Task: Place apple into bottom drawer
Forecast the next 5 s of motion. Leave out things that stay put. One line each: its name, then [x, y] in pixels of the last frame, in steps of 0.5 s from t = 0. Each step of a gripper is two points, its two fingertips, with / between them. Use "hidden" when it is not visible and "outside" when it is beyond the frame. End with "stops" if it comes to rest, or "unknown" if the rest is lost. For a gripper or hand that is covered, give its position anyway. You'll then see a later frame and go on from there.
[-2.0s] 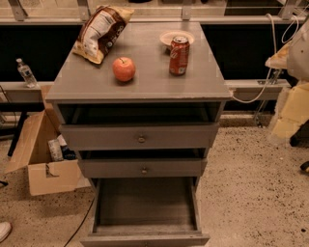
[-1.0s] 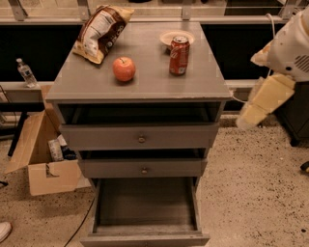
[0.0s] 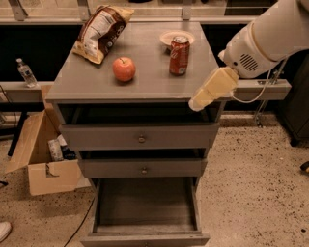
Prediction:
red apple: [124, 69] [124, 69] [124, 69] [124, 69] [124, 69] [124, 69] [124, 69] [122, 70] [120, 70] [121, 73] [132, 74]
robot gripper: [193, 106]/[219, 55] [162, 95]/[190, 51] [143, 90]/[173, 51] [131, 88]/[161, 52] [121, 88]/[150, 54] [115, 85]/[143, 55] [109, 82]/[136, 55] [109, 79]/[128, 59] [110, 75]/[119, 63] [111, 78]/[120, 65] [123, 80]/[131, 66]

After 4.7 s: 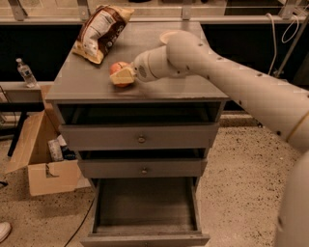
red apple: [122, 74] [137, 73] [143, 75] [144, 81] [144, 97] [146, 119] [150, 144] [150, 148] [152, 160] [154, 172] [155, 185]
robot gripper: [112, 80]/[121, 67] [128, 81]/[136, 66] [135, 84]/[143, 67] [136, 89]/[143, 72] [136, 106]/[143, 88] [137, 129]/[145, 111] [140, 153]/[149, 137] [141, 157]/[149, 140] [143, 169]/[151, 152] [145, 182]/[154, 165] [147, 194]/[155, 178]

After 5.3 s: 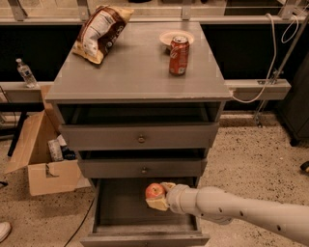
red apple: [155, 193] [155, 194] [152, 197] [147, 200] [144, 202] [141, 204] [137, 206] [135, 208] [133, 208] [134, 208] [138, 210]
robot gripper: [147, 202]/[155, 186] [147, 203]/[155, 187] [145, 206]/[152, 190] [141, 209]/[147, 193] [139, 210]/[144, 194] [136, 212]/[141, 196] [132, 215]/[137, 199] [131, 216]/[135, 200] [129, 216]/[134, 200] [129, 218]/[135, 198] [129, 224]/[140, 192]

